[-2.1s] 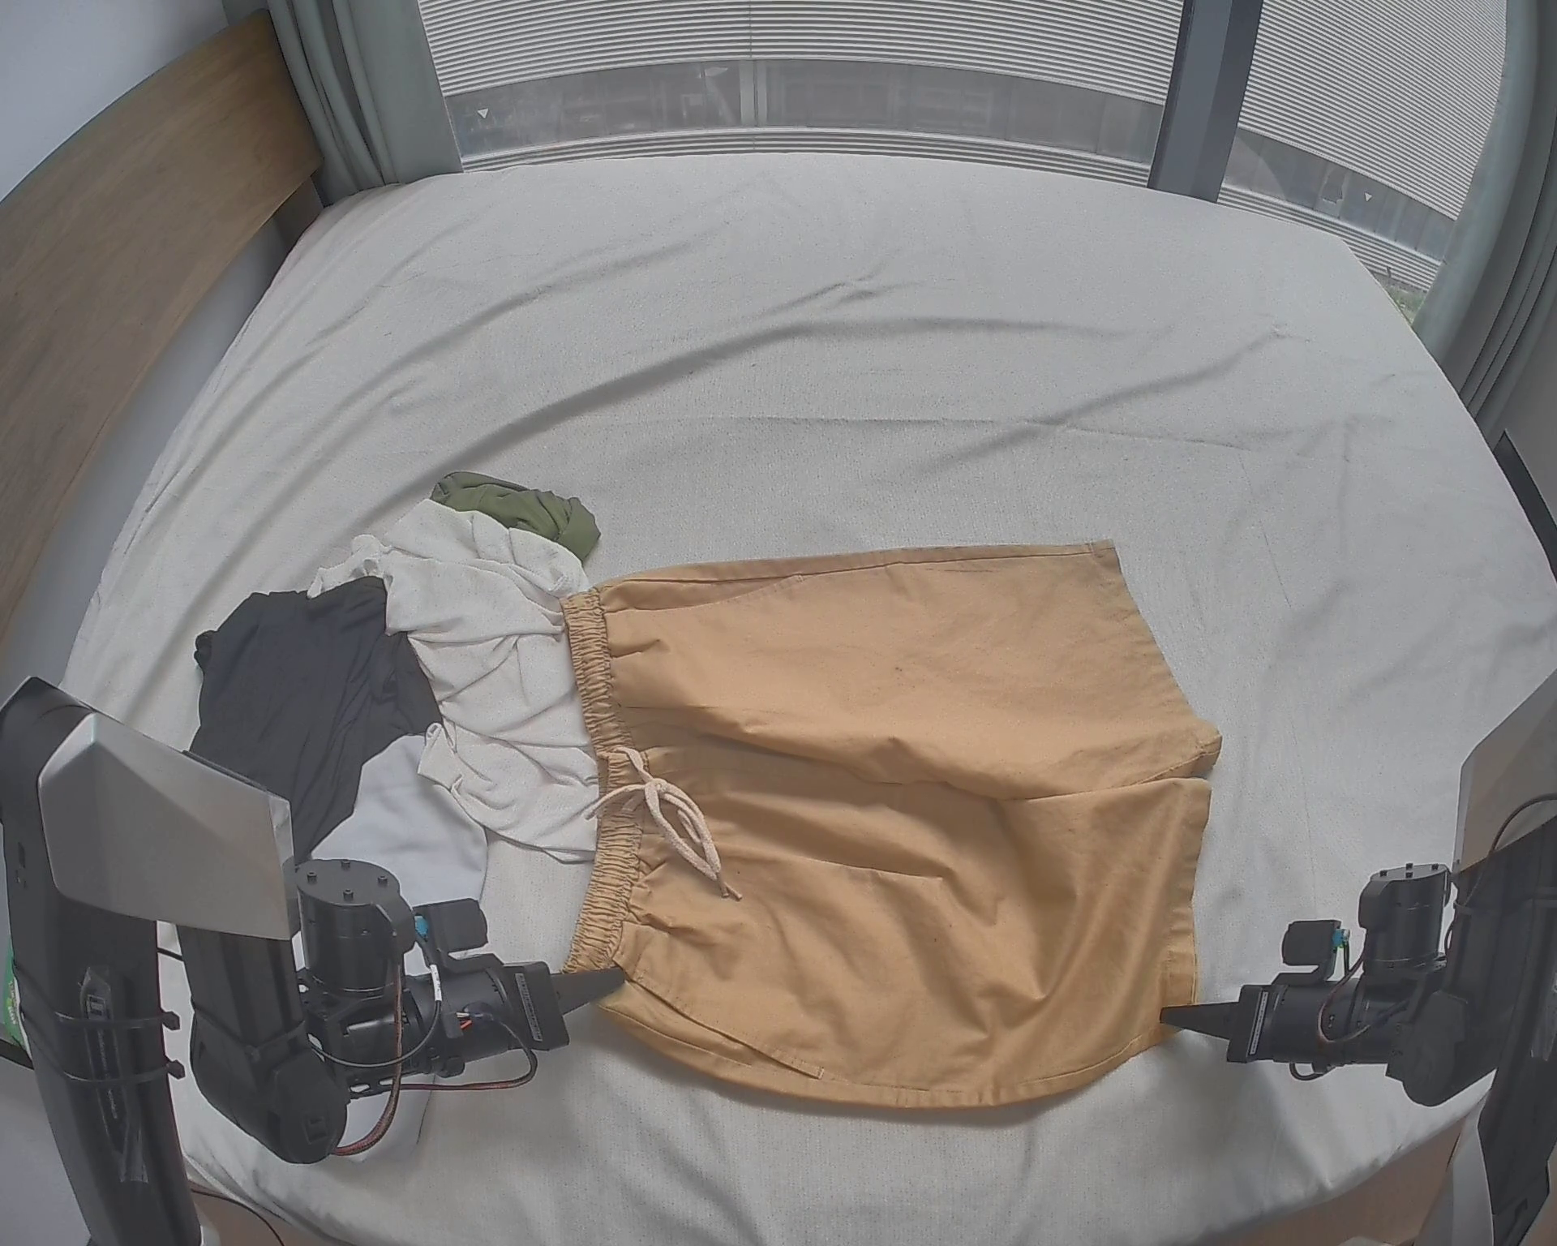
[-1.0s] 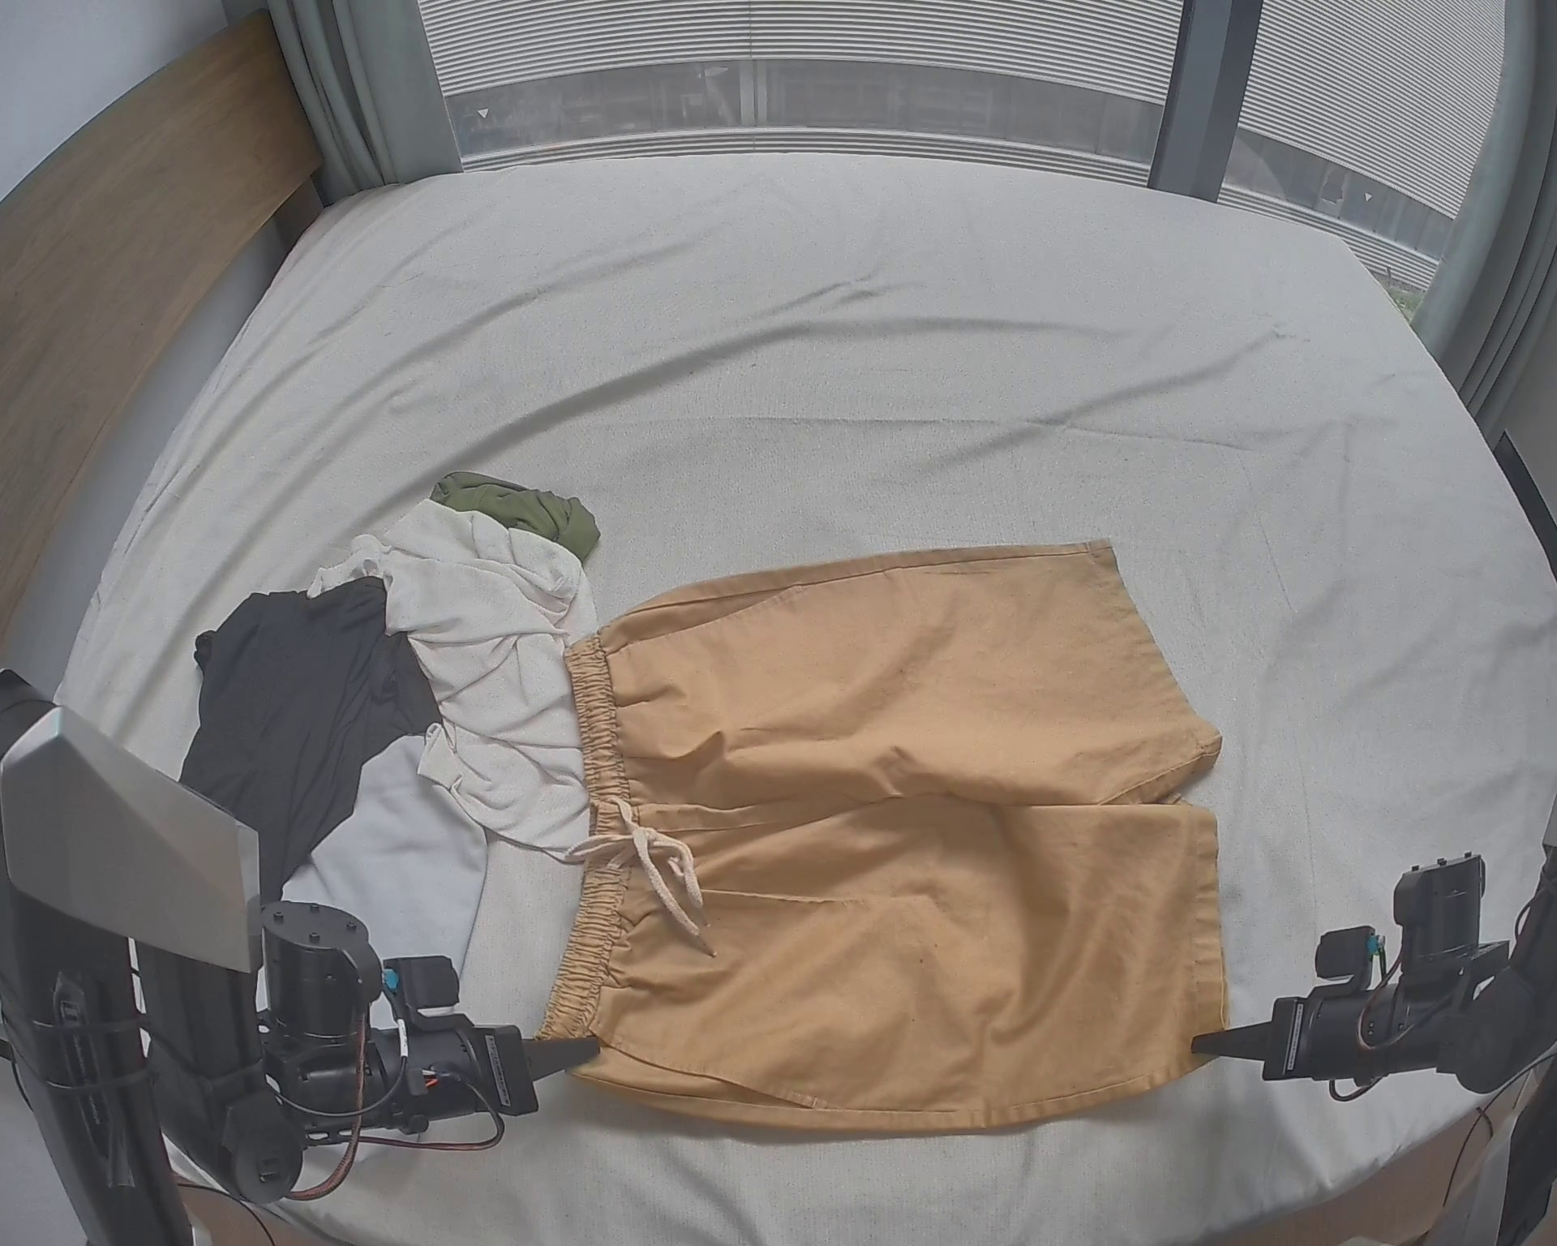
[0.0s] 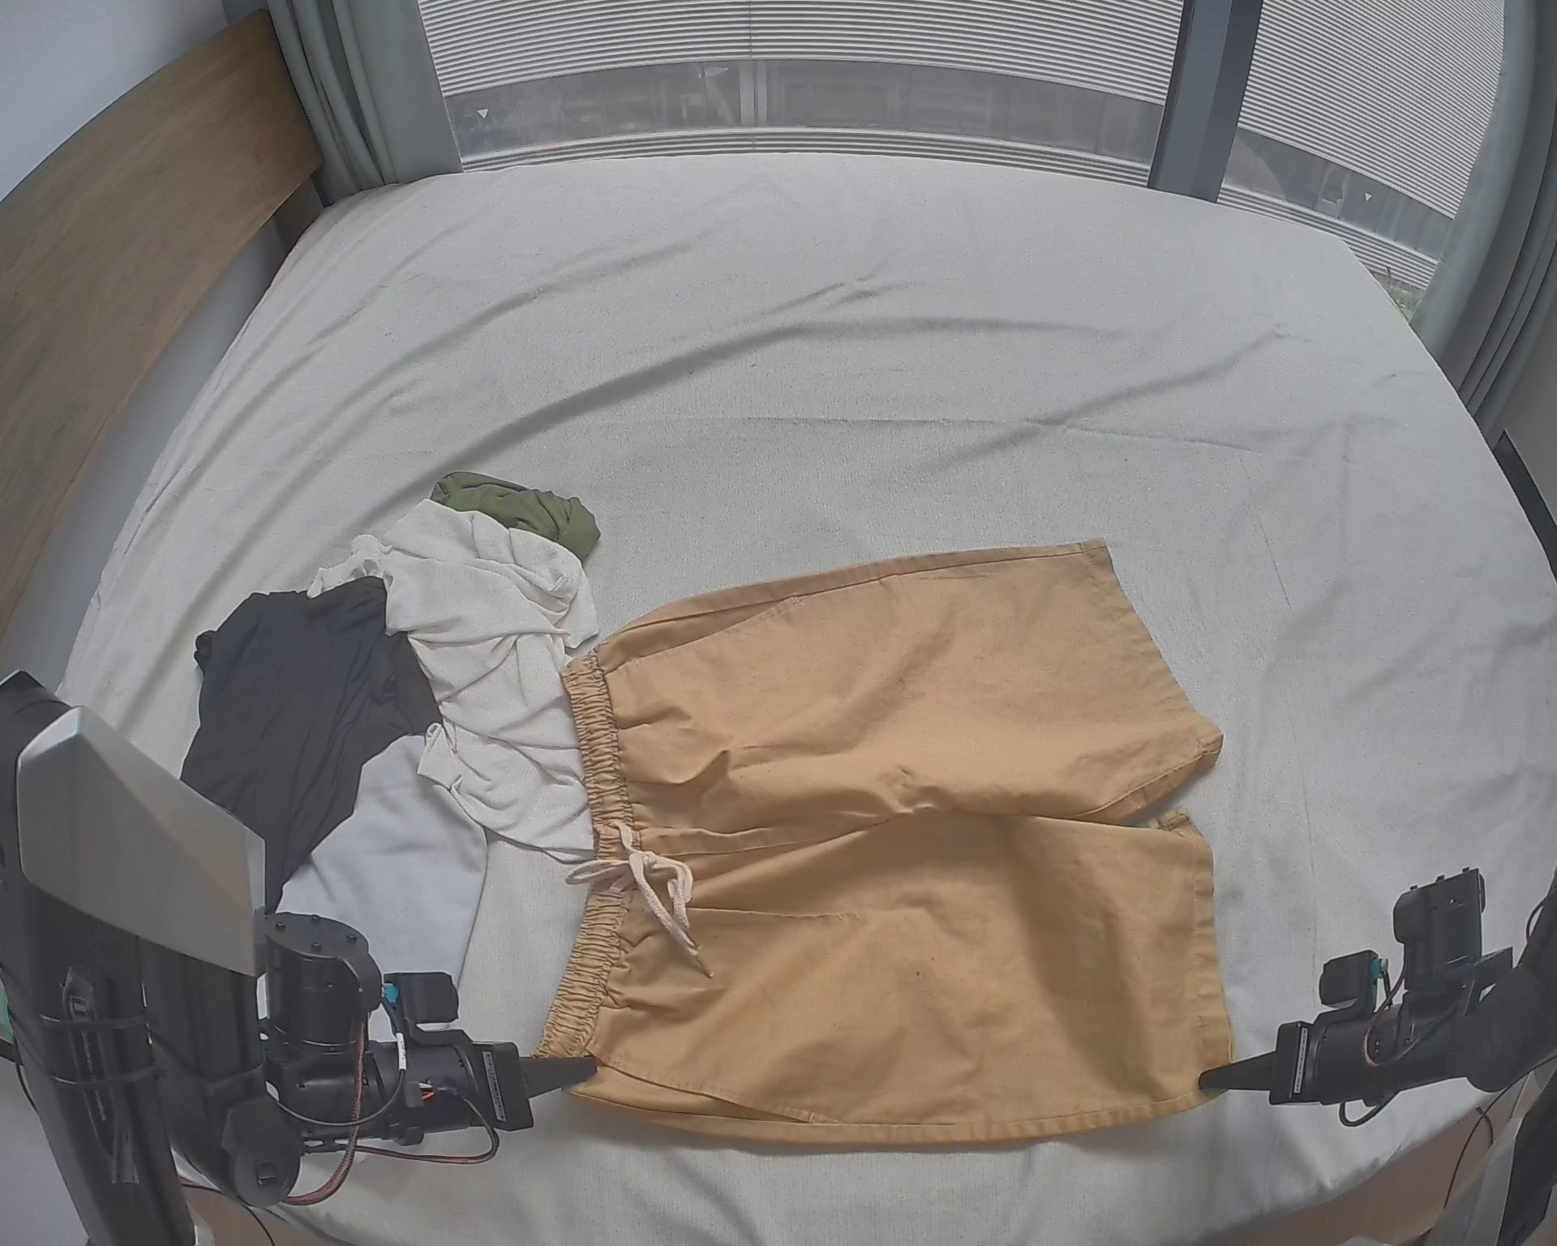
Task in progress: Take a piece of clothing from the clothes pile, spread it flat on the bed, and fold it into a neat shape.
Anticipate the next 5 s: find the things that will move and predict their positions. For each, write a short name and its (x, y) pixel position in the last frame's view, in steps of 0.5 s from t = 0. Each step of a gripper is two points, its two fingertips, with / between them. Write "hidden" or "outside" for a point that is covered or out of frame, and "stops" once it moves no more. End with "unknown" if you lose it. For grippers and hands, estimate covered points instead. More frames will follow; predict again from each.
tan shorts: (900, 854) (900, 859) (901, 868) (904, 879) (903, 880) (896, 867) (893, 846) (895, 814) (895, 769) (905, 753) (913, 744)
robot's left gripper: (585, 1067)/(590, 1067) (586, 1071)/(592, 1071) (584, 1082)/(590, 1082) (579, 1110)/(585, 1111) (575, 1097)/(581, 1098) (570, 1067)/(575, 1068) (570, 992)/(575, 992) (576, 946)/(580, 946) (568, 865)/(573, 864) (572, 847)/(577, 845) (567, 815)/(572, 813)
robot's right gripper: (1204, 1077)/(1208, 1077) (1207, 1098)/(1211, 1098) (1215, 1107)/(1218, 1107) (1223, 1122)/(1227, 1122) (1237, 1099)/(1241, 1099) (1258, 1032)/(1261, 1032) (1287, 900)/(1290, 900) (1296, 814)/(1299, 815) (1286, 735)/(1289, 736) (1278, 671)/(1281, 673) (1269, 614)/(1271, 617)

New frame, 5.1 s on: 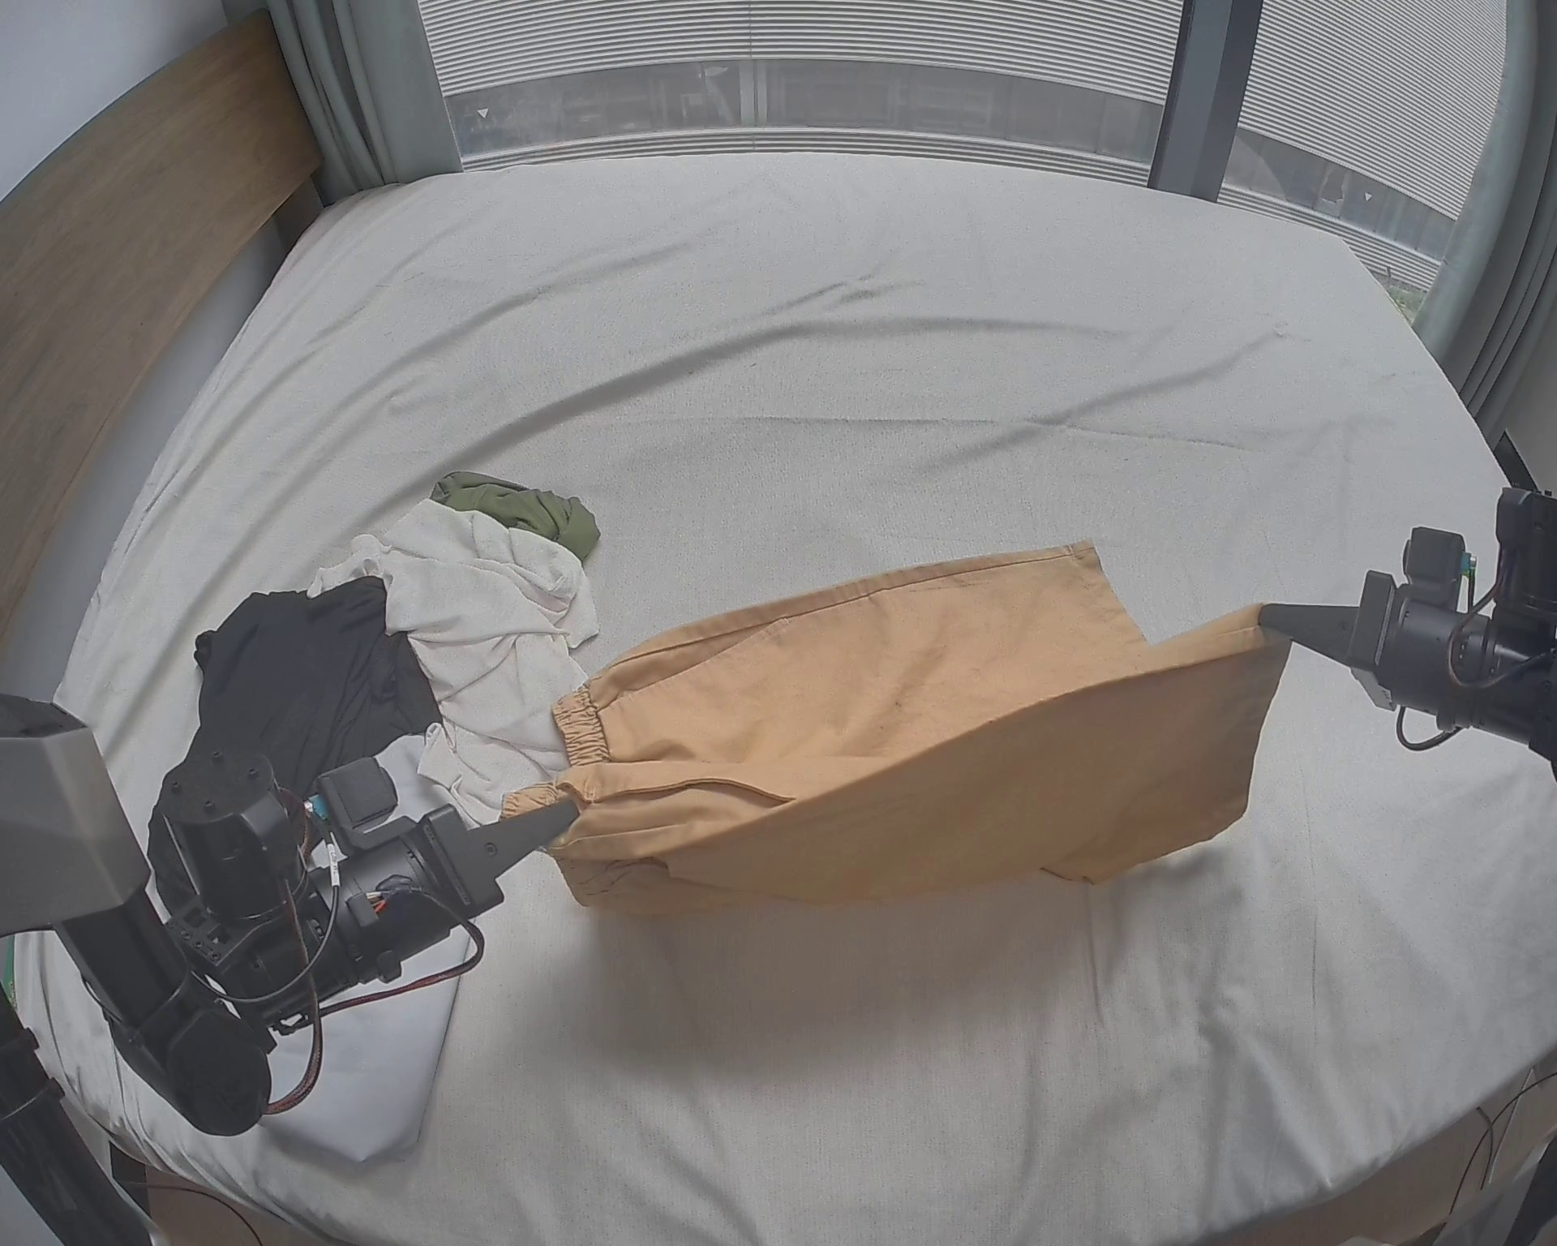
robot's left gripper: (565, 808)/(570, 805) (560, 787)/(565, 784) (552, 770)/(556, 766) (562, 781)/(566, 777) (567, 775)/(571, 771) (577, 773)/(582, 769) (584, 767)/(590, 762) (547, 769)/(610, 712) (546, 756)/(610, 698) (536, 798)/(613, 781) (533, 831)/(612, 825)
robot's right gripper: (1266, 601)/(1268, 603) (1250, 562)/(1253, 565) (1228, 544)/(1230, 546) (1218, 520)/(1222, 523) (1205, 517)/(1208, 519) (1189, 525)/(1192, 527) (1185, 525)/(1188, 528) (1154, 463)/(1203, 514) (1168, 526)/(1217, 583) (1225, 650)/(1258, 692) (1216, 715)/(1251, 759)

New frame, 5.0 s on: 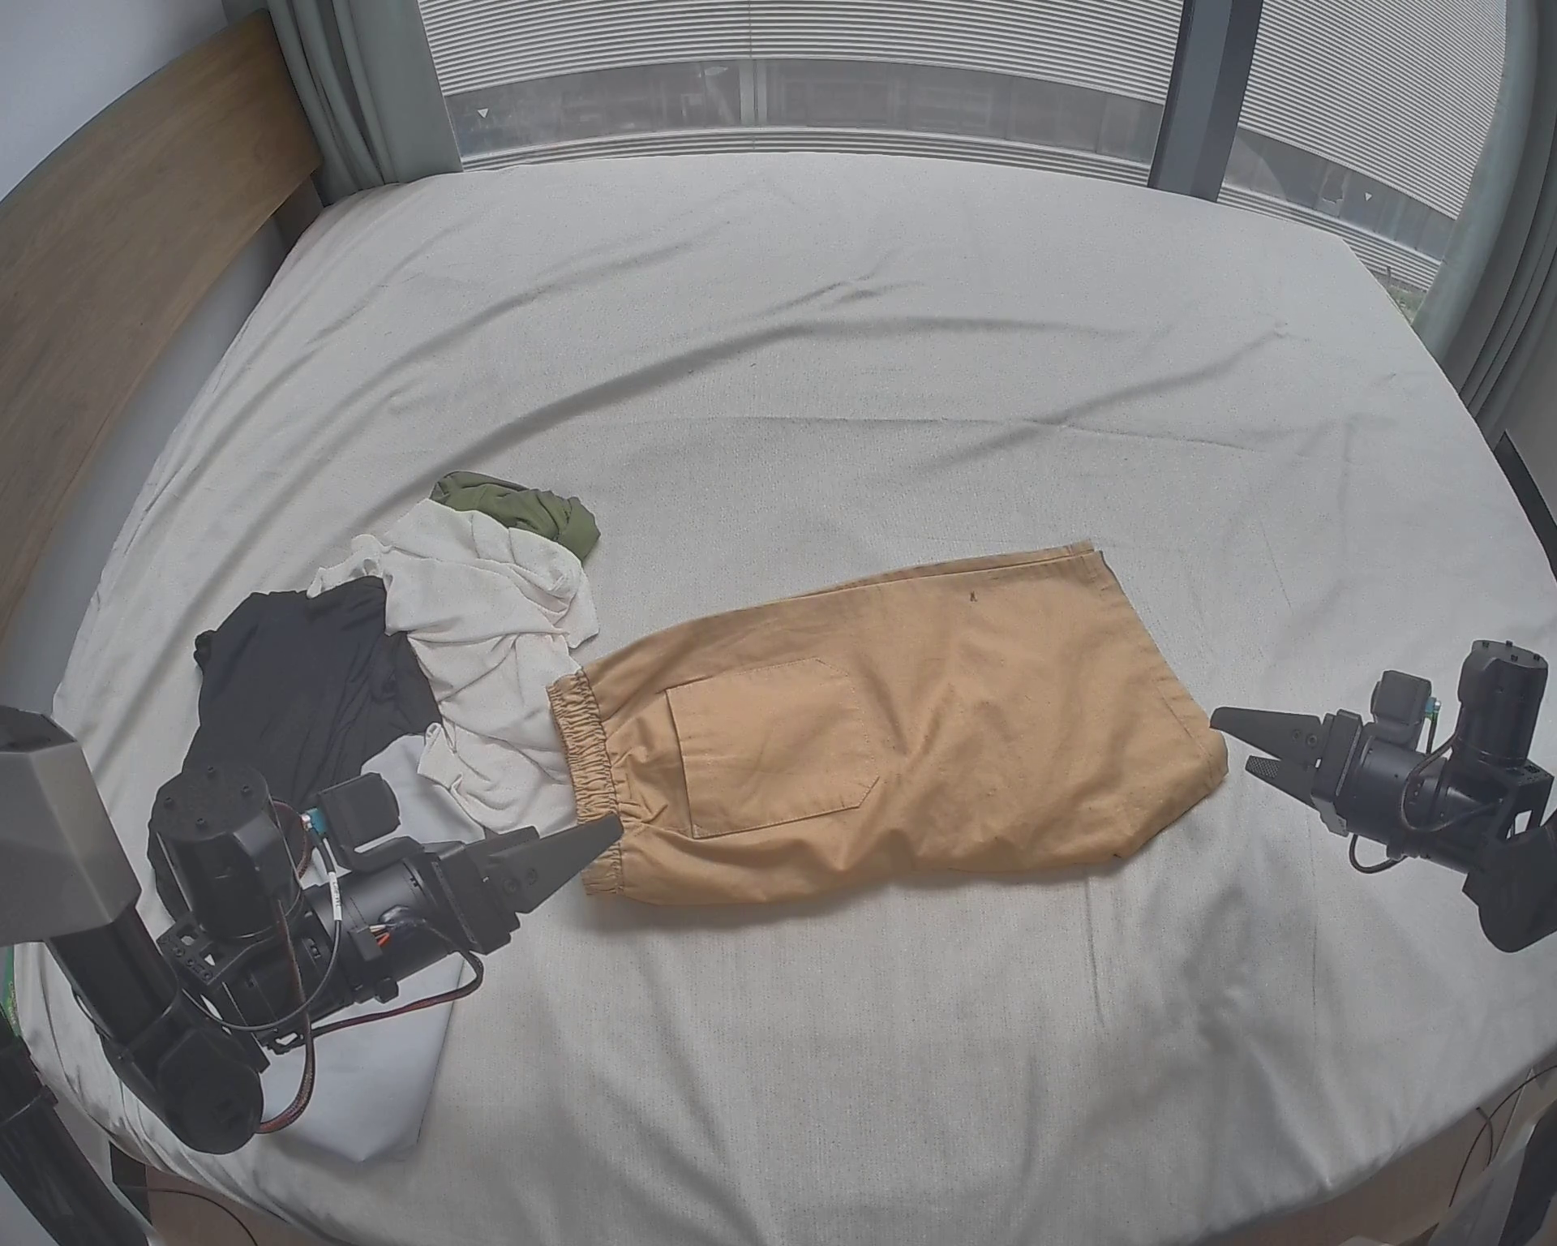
tan shorts: (895, 735) (895, 735) (895, 735) (895, 735) (895, 735) (895, 735) (895, 735) (896, 736) (902, 746) (916, 768) (944, 810)
robot's left gripper: (533, 831)/(612, 825) (515, 844)/(605, 859) (510, 843)/(599, 855) (513, 846)/(601, 858) (513, 845)/(601, 857) (514, 846)/(602, 858) (515, 847)/(603, 859) (515, 851)/(603, 862) (517, 860)/(605, 871) (518, 868)/(606, 878) (520, 873)/(608, 883)
robot's right gripper: (1216, 715)/(1251, 759) (1175, 787)/(1217, 825) (1156, 800)/(1199, 834) (1133, 777)/(1177, 808) (1096, 766)/(1136, 795) (1058, 769)/(1103, 797) (1047, 753)/(1093, 785) (1066, 783)/(1069, 785) (1075, 802)/(1078, 803) (1097, 833)/(1100, 834) (1118, 905)/(1121, 905)

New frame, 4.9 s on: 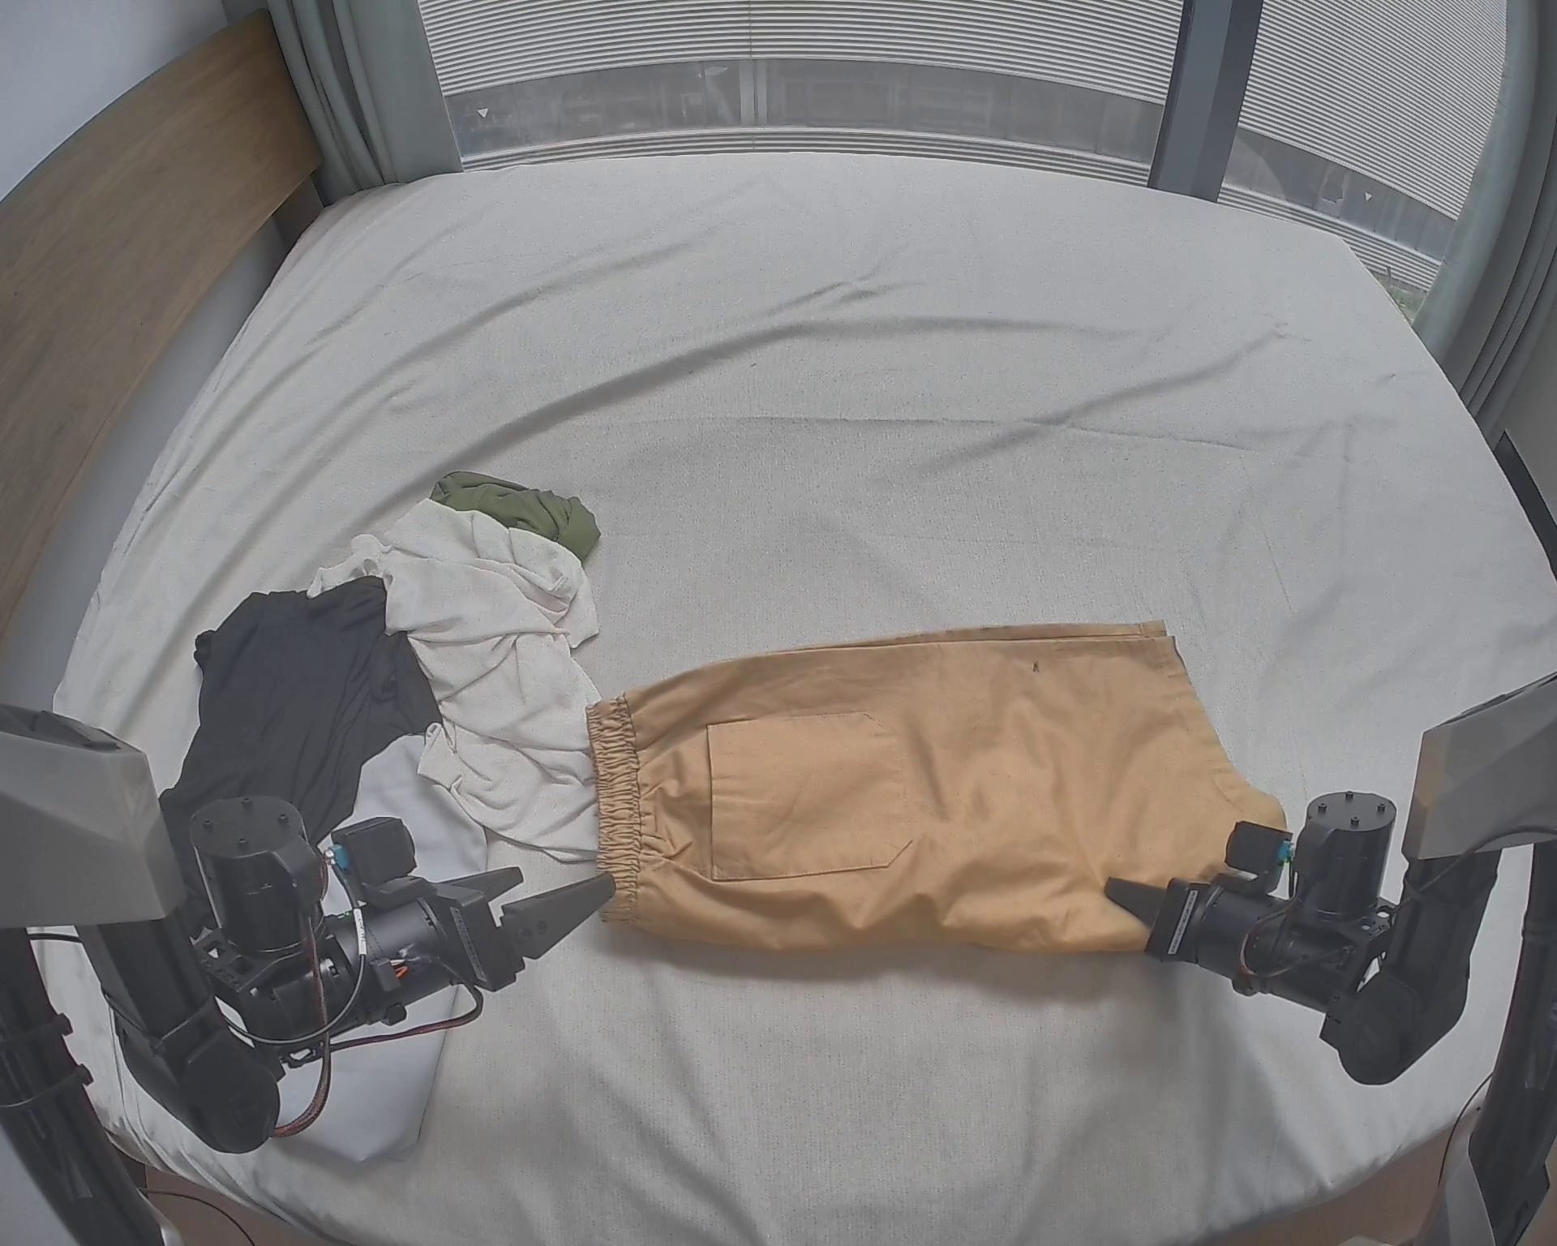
tan shorts: (939, 801) (963, 847) (981, 876) (985, 886) stops
robot's left gripper: (519, 872)/(608, 882) (520, 875)/(609, 885) (521, 876)/(609, 887) (521, 875)/(610, 885) (521, 873)/(609, 883) (522, 872)/(610, 883) (525, 877)/(613, 888) (540, 899)/(629, 910) (557, 879)/(644, 896) (587, 908)/(674, 925) (602, 927)/(688, 943)
robot's right gripper: (1113, 888)/(1117, 889) (1138, 956)/(1142, 956) (1151, 992)/(1155, 991) (1149, 995)/(1164, 993) (1177, 939)/(1255, 945) (1310, 823)/(1374, 849) (1282, 686)/(1347, 706) (1232, 661)/(1297, 675) (1214, 631)/(1274, 644) stops

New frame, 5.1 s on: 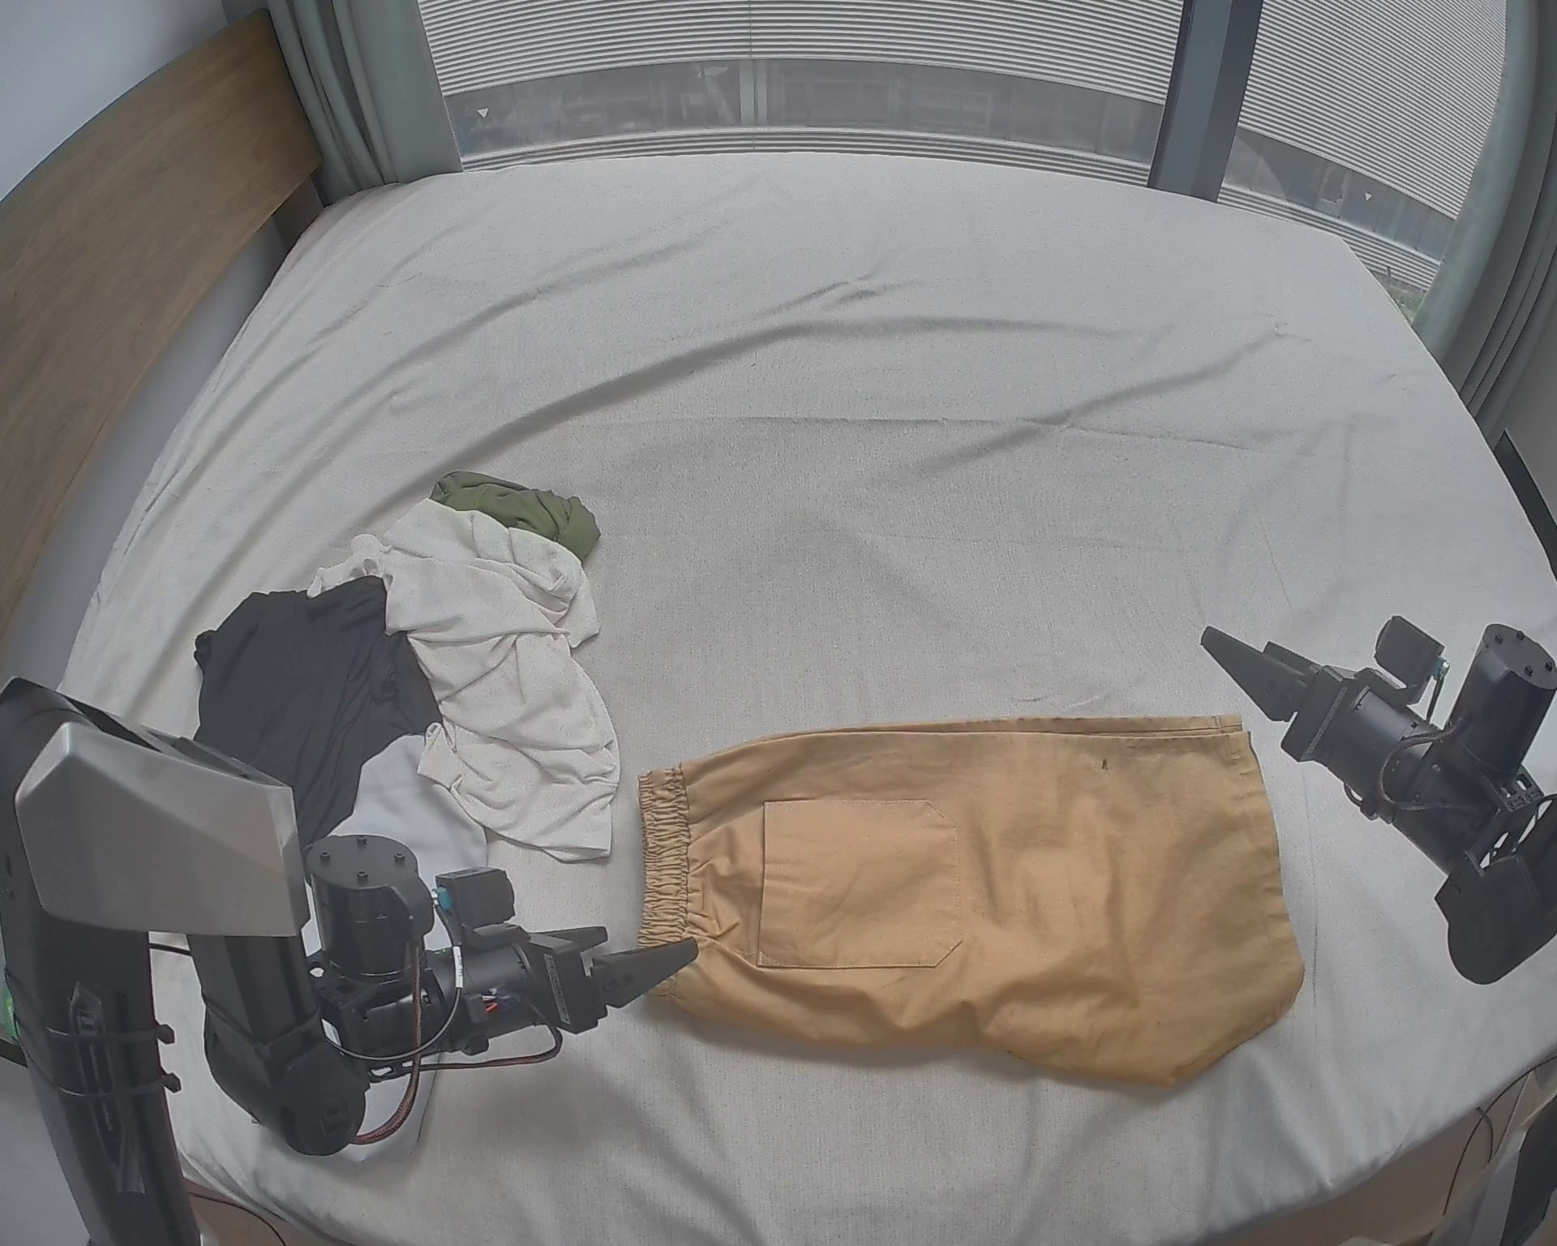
tan shorts: (978, 891) (978, 891) (978, 891) (978, 891) (978, 891) (978, 889) (977, 888) (963, 892) (943, 897) (903, 901) (868, 907)
robot's left gripper: (606, 932)/(692, 948) (642, 964)/(729, 983) (680, 931)/(763, 934) (698, 897)/(777, 882) (703, 895)/(784, 878) (725, 884)/(735, 881) (717, 884)/(728, 881) (697, 894)/(708, 891) (668, 895)/(680, 891) (613, 891)/(624, 887) (573, 897)/(583, 893)
robot's right gripper: (1212, 628)/(1272, 642) (1209, 627)/(1269, 641) (1208, 628)/(1268, 642) (1204, 631)/(1265, 644) (1201, 634)/(1262, 647) (1200, 635)/(1261, 648) (1197, 643)/(1258, 654) (1193, 650)/(1255, 660) (1185, 657)/(1247, 667) stops

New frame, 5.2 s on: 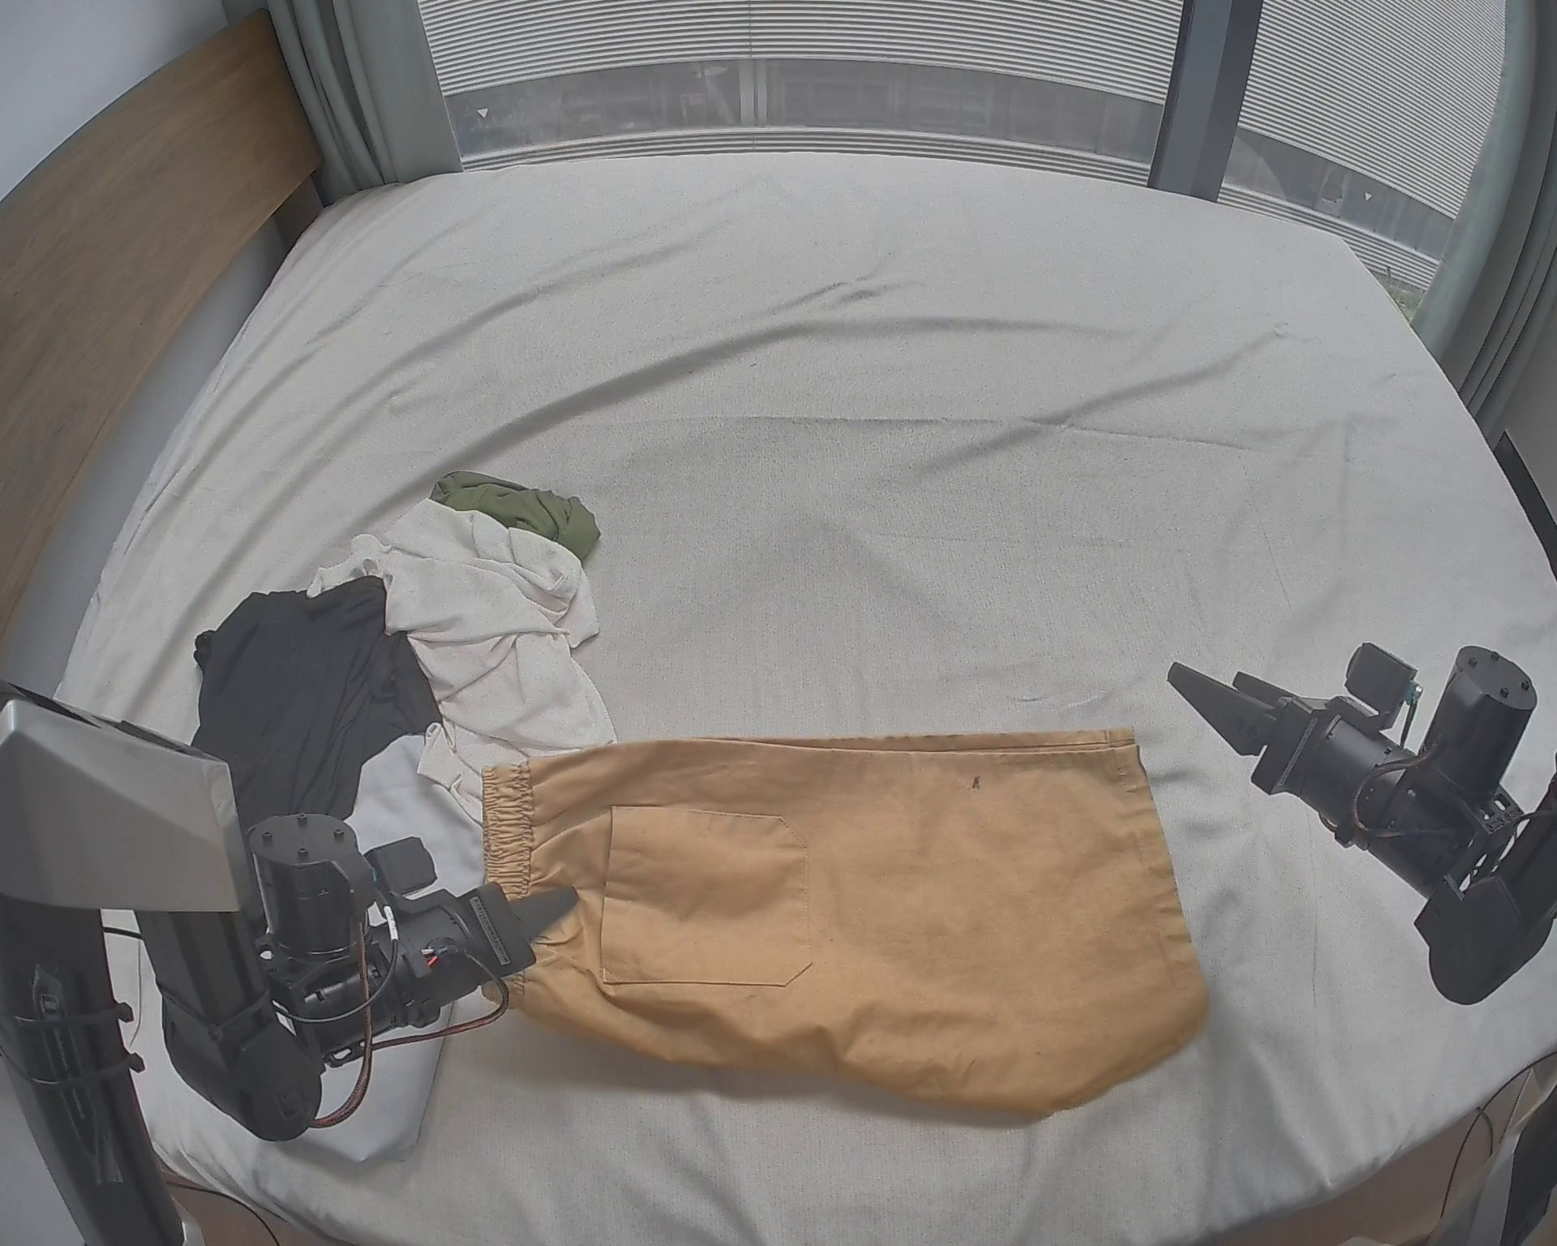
tan shorts: (854, 910) (835, 912) (842, 911) (879, 909) (924, 907) (955, 906) (972, 908) (991, 908) (996, 914) (999, 920) (1005, 925)
robot's left gripper: (558, 896)/(568, 892) (530, 889)/(540, 885) (562, 867)/(572, 864) (683, 848)/(695, 846) (784, 829)/(797, 827) (880, 835)/(894, 833) (950, 852)/(964, 850) (1044, 845)/(1058, 842) (1058, 873)/(1072, 871) (1009, 872)/(1114, 855) (977, 861)/(1087, 848)
robot's right gripper: (1179, 664)/(1242, 672) (1161, 684)/(1225, 689) (1152, 694)/(1217, 697) (1149, 695)/(1214, 698) (1148, 694)/(1213, 697) (1148, 692)/(1213, 695) stops

